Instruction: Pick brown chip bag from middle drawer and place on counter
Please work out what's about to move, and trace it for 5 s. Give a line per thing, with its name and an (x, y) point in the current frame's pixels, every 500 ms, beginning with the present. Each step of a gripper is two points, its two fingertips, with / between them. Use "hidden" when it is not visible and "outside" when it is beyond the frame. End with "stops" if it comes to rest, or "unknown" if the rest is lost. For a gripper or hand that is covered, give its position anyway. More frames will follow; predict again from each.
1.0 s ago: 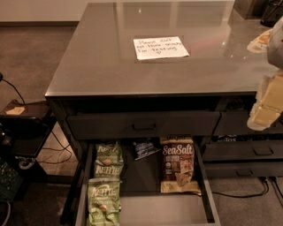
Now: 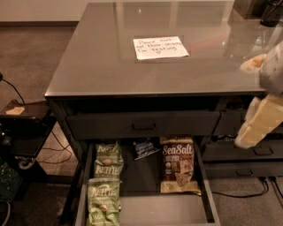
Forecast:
white robot gripper: (241, 145)/(241, 68) (215, 167)/(221, 100) (194, 182)/(205, 124) (191, 184)/(202, 130) (187, 186)/(200, 136) (183, 186)/(197, 139) (178, 182)/(193, 138) (178, 183)/(194, 139) (179, 185)/(194, 142) (179, 185)/(193, 143) (178, 184)/(193, 145)

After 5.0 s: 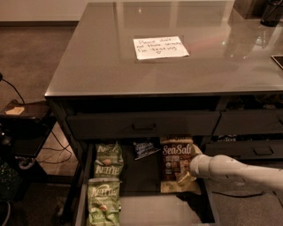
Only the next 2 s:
white robot gripper: (178, 184)/(193, 145) (178, 181)/(189, 147) (178, 177)/(187, 151) (178, 175)/(185, 153) (177, 175)/(183, 155)

